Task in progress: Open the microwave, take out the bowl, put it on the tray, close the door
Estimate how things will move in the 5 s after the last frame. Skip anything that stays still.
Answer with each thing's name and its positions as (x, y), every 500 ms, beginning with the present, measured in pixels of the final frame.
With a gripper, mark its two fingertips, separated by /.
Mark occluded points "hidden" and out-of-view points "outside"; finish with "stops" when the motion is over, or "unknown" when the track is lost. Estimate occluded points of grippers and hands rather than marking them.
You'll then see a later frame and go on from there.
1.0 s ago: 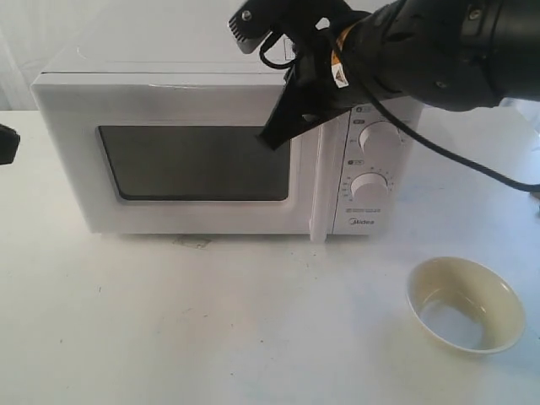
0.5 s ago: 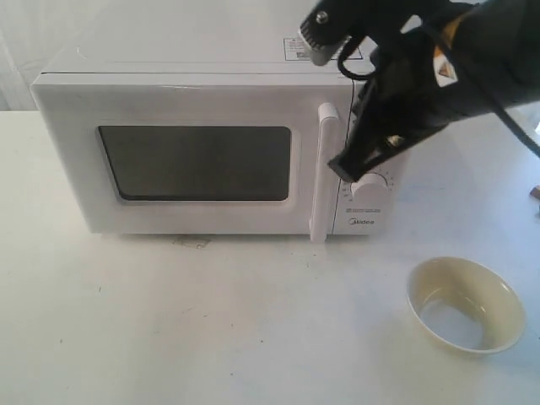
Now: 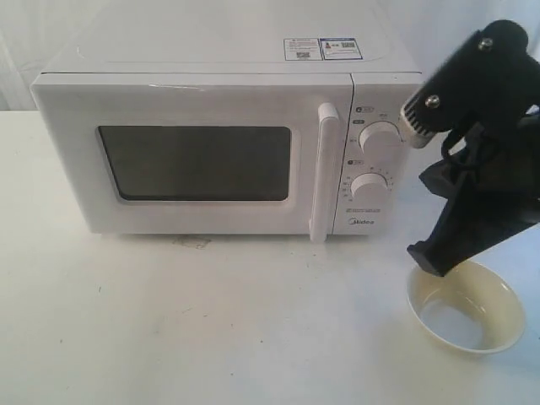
robot's right gripper: (431, 179)/(431, 179) (453, 162)/(453, 162) (453, 162)/(453, 162) (453, 162)/(453, 162) (453, 163)/(453, 162) (453, 163)/(453, 162) (453, 163)/(453, 162) (453, 163)/(453, 162) (453, 163)/(453, 162) outside outside

